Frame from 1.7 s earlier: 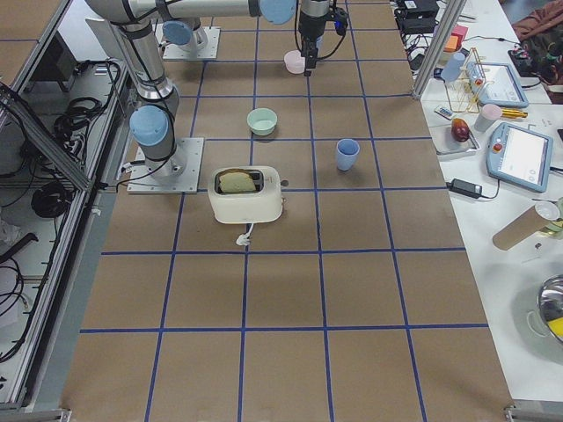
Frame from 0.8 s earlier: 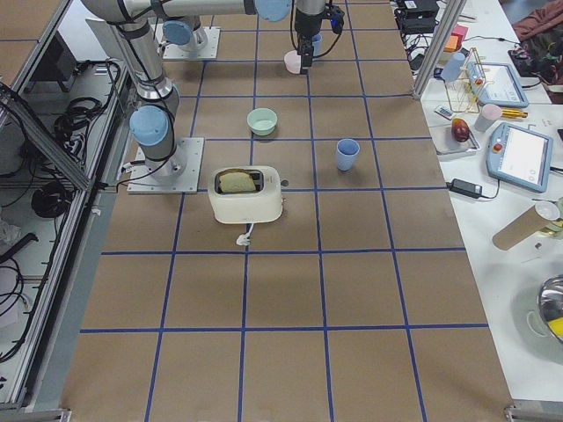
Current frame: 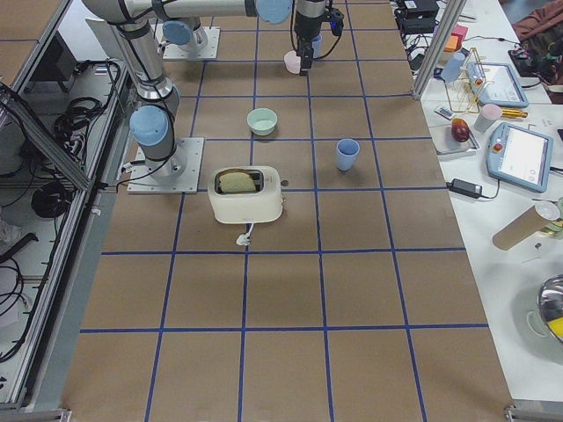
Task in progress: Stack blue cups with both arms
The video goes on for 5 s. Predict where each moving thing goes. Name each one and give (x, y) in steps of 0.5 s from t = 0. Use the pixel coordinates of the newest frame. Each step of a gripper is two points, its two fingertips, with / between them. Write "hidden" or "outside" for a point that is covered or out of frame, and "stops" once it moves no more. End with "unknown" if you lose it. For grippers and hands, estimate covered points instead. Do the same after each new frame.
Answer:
blue cup: (347, 154) (347, 154) (347, 154) (347, 154) (347, 154) (347, 154) (347, 154) (345, 154) (343, 155) (340, 149) (336, 130)
blue cup: (314, 43) (314, 43) (314, 43) hidden (314, 43) (314, 43) (307, 49) (291, 61) (276, 72) hidden (256, 86)
robot's left gripper: outside outside outside/(309, 7) (316, 25)/(317, 36) (316, 39)/(316, 49) (314, 45)/(314, 45) (320, 39)/(320, 39) (319, 51)/(319, 52) (281, 74)/(281, 75) (261, 80)/(261, 80) (259, 79)/(261, 86)
robot's right gripper: (300, 57)/(302, 75) (300, 58)/(303, 76) (300, 59)/(302, 77) (308, 69)/(311, 87) (347, 103)/(355, 122) (359, 132)/(368, 151) (354, 147)/(363, 166) (346, 150)/(354, 169) (344, 160)/(346, 166) (342, 157)/(342, 158) (340, 137)/(340, 138)

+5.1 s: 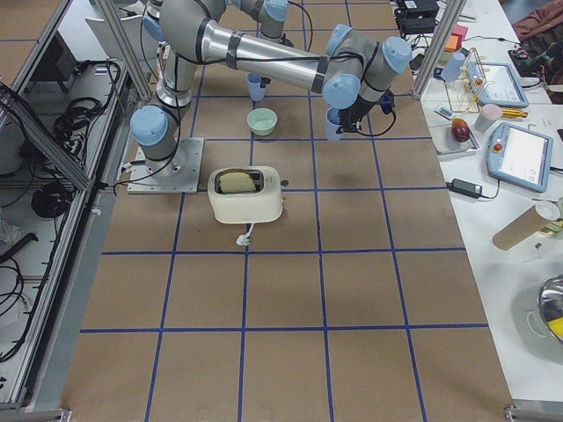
blue cup: (335, 125) (318, 105) (301, 86) (286, 75) (274, 71) (262, 67) (262, 64) (260, 63) (257, 64) (256, 67) (255, 71)
robot's left gripper: (260, 76)/(263, 86) (280, 46)/(284, 59) (304, 6)/(306, 16) outside outside stops
robot's right gripper: (338, 132)/(338, 133) (332, 115)/(333, 116) (311, 91)/(311, 92) (280, 78)/(281, 79) (268, 68)/(268, 69) (264, 71)/(264, 72) (265, 68)/(265, 69) (260, 67)/(260, 68) (256, 68)/(256, 69) stops

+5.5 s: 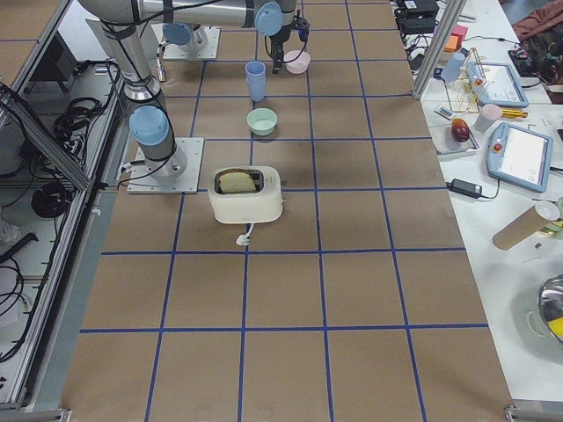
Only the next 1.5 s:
robot's right gripper: (273, 58)/(274, 73) (297, 62)/(298, 78) (307, 67)/(306, 84) (304, 60)/(303, 77)

